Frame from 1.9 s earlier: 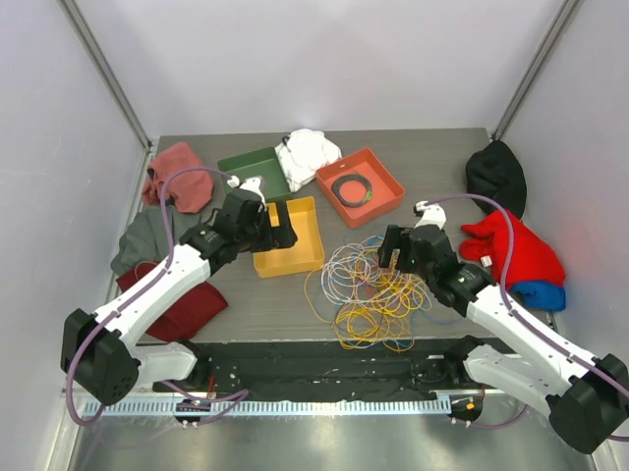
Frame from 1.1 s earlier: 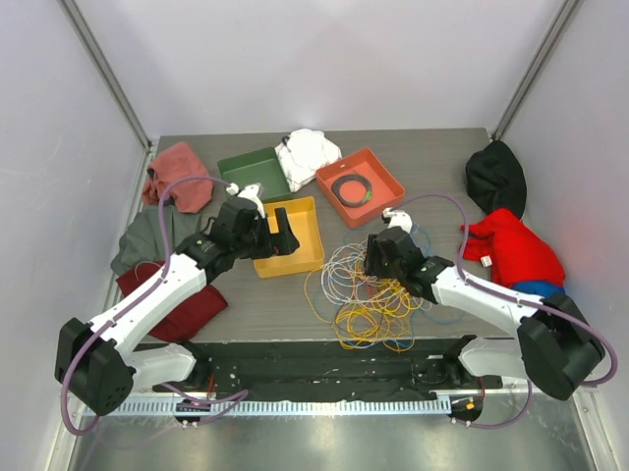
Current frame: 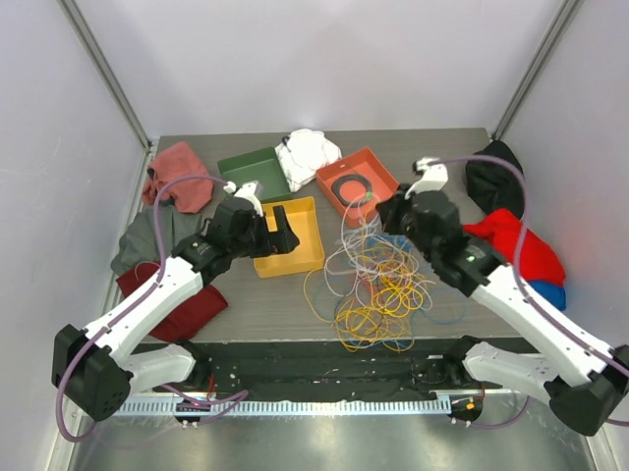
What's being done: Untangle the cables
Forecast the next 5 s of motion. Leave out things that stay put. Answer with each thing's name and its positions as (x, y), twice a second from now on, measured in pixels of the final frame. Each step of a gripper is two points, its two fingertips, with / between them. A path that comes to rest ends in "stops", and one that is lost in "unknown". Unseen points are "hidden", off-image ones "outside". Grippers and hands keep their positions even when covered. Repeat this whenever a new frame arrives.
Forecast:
white cable: (362, 232) (367, 240) (372, 248) (377, 246) (381, 228) (385, 210) (384, 208) (373, 225) (366, 203) (355, 146) (313, 155)
white cable: (358, 261) (361, 265) (364, 268) (366, 271) (366, 270) (366, 269) (366, 269) (366, 271) stops
robot's left gripper: (267, 244)/(298, 240) (276, 239)/(305, 235) (302, 238)/(330, 239) (314, 236)/(342, 237) (309, 217)/(339, 220) (339, 213)/(363, 224) (368, 214)/(383, 222) (359, 217)/(360, 217) (339, 191)/(340, 191) (328, 107)/(328, 108) (293, 97)/(294, 97)
robot's right gripper: (382, 205)/(382, 205) (400, 214)/(400, 214) (404, 253)/(404, 253) (422, 217)/(422, 217) (434, 181)/(434, 181) (415, 186)/(415, 186) (405, 189)/(405, 189) (405, 200)/(417, 200) (398, 224)/(419, 225) (393, 240)/(412, 240) (399, 246)/(417, 246)

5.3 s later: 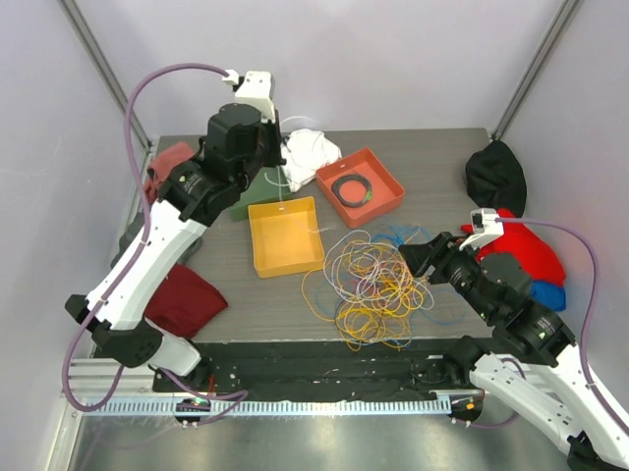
white cable: (290, 169) (289, 184) (291, 213) (290, 223) stops
white cable: (366, 275) (366, 275) (366, 275) (366, 275) (366, 275) (366, 275) (364, 280) (356, 241) (320, 173) (300, 176) (298, 209)
robot's left gripper: (281, 136)/(281, 136) (271, 161)/(271, 161) (276, 207)/(276, 207) (253, 210)/(289, 208) (318, 224)/(352, 229) (351, 255)/(381, 264) (363, 278)/(376, 283) (357, 217)/(358, 217) (310, 144)/(311, 144) (300, 143)/(300, 143) (282, 182)/(282, 182)
robot's right gripper: (401, 246)/(419, 246) (399, 246)/(417, 247) (395, 250)/(414, 250) (395, 251)/(414, 252) (392, 257)/(411, 257) (396, 256)/(415, 258) stops

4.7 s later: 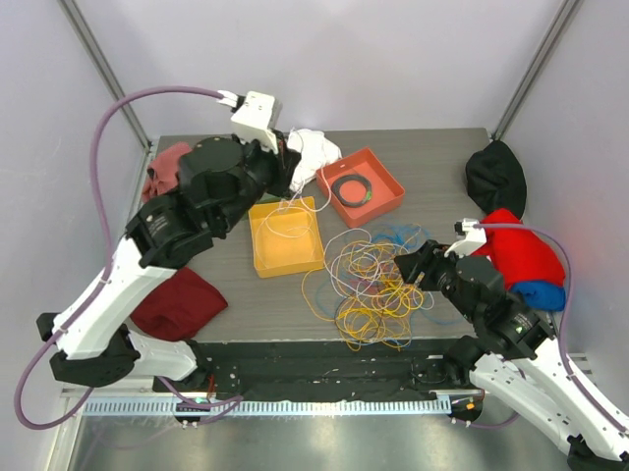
white cable: (301, 191) (295, 223) (292, 240) (289, 242) stops
white cable: (371, 270) (371, 270) (371, 270) (371, 270) (371, 270) (371, 270) (371, 270) (378, 261) (394, 238) (399, 240) (399, 243)
yellow cable: (374, 296) (374, 296) (374, 296) (374, 296) (374, 296) (374, 296) (374, 296) (377, 291) (385, 282) stops
thin red cable: (375, 281) (375, 281) (375, 281) (375, 281) (375, 281) (375, 281) (375, 281) (385, 269) (397, 257) (401, 260) (401, 263)
robot's left gripper: (299, 153)/(299, 153) (284, 205)/(285, 205) (268, 213)/(304, 214) (321, 243)/(352, 249) (335, 225)/(363, 233) (322, 246)/(350, 253) (327, 256)/(355, 264) (326, 256)/(353, 264) (341, 247)/(366, 257) (360, 239)/(381, 257) (382, 247)/(399, 264)
robot's right gripper: (396, 257)/(415, 259) (398, 258)/(417, 259) (397, 261)/(416, 263) (391, 265)/(410, 266) (392, 264)/(410, 266) (390, 271)/(409, 274) (399, 281)/(418, 287) (406, 271)/(407, 271) (431, 226)/(431, 227) (427, 238)/(427, 238) (422, 241)/(422, 241)

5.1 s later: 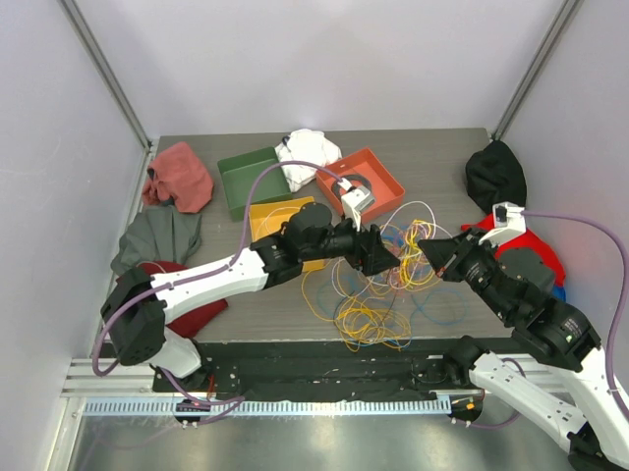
white cable: (399, 243) (375, 234) (353, 200) (310, 148) (287, 128) (292, 135) (296, 143) (310, 170) (314, 177) (302, 200) (294, 214)
yellow cable: (386, 285) (380, 299) stops
thin red cable: (401, 263) (393, 280) stops
robot's left gripper: (385, 247)/(400, 262) (390, 248)/(391, 248) (367, 214)/(367, 215) (335, 133)/(336, 133) (300, 105)/(301, 105) (308, 117)/(309, 118) (313, 127)/(314, 128) (300, 158)/(301, 158) (293, 188)/(294, 188) (268, 204)/(268, 204) (268, 200)/(269, 200)
robot's right gripper: (422, 242)/(422, 242) (418, 242)/(436, 247) (415, 257)/(432, 262) (397, 261)/(417, 265) (377, 262)/(398, 266) (343, 269)/(362, 269) (329, 267)/(340, 266) (339, 224)/(339, 224) (308, 184)/(308, 184) (287, 206)/(287, 206) (270, 198)/(271, 198)

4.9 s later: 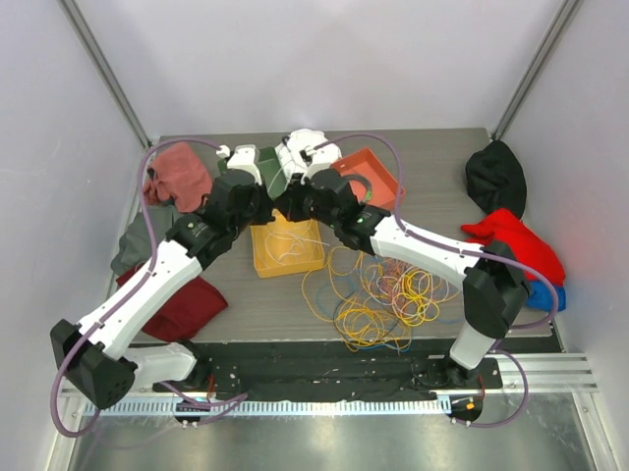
white cable: (296, 211) (291, 220) (290, 229) (292, 237) stops
yellow cable: (378, 296) (378, 296) (378, 296) (378, 296) (378, 296) (378, 296) (378, 296) (376, 290) (371, 280) (369, 276) (369, 276)
thin red cable: (392, 284) (392, 284) (392, 284) (392, 284) (392, 284) (392, 284) (392, 284) (390, 285) (383, 286) (375, 285) (375, 285)
robot's left gripper: (271, 202)/(272, 202) (263, 198)/(264, 198) (278, 213)/(278, 213) (287, 229)/(293, 229) (258, 203)/(294, 201) (323, 239)/(351, 242) (358, 241)/(376, 243) (364, 245)/(364, 245) (334, 148)/(334, 148) (337, 149)/(338, 149) (341, 144)/(341, 144)
robot's right gripper: (276, 202)/(276, 202) (269, 207)/(270, 207) (288, 239)/(309, 237) (324, 230)/(350, 229) (350, 239)/(377, 239) (380, 251)/(406, 255) (387, 251)/(413, 255) (390, 251)/(415, 255) (393, 247)/(419, 252) (378, 241)/(402, 242) (348, 234)/(370, 232)

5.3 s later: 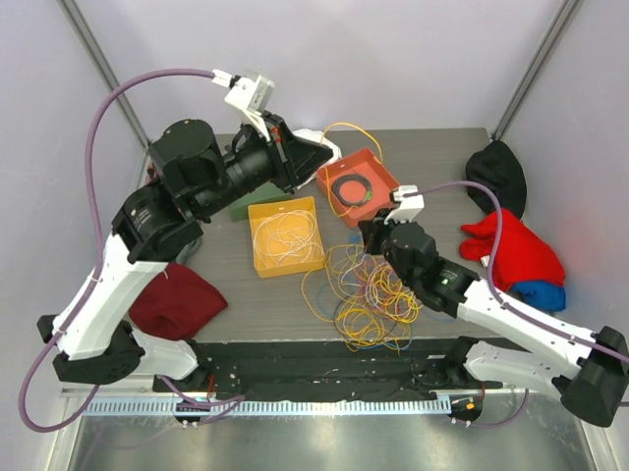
robot's left gripper: (332, 150)/(333, 151) (315, 184)/(315, 184) (324, 214)/(353, 225) (296, 222)/(330, 232) (319, 215)/(346, 232) (344, 215)/(369, 237) (359, 218)/(383, 237) (368, 226)/(380, 238) (384, 232)/(392, 240) (379, 222)/(380, 223) (328, 161)/(329, 162)
robot's right gripper: (364, 221)/(364, 221) (419, 129)/(419, 129) (394, 127)/(394, 127) (399, 122)/(399, 122) (380, 141)/(380, 141) (370, 143)/(370, 143) (370, 145)/(370, 145) (374, 148)/(374, 148) (371, 155)/(371, 155) (370, 168)/(398, 169) (388, 203)/(420, 207)

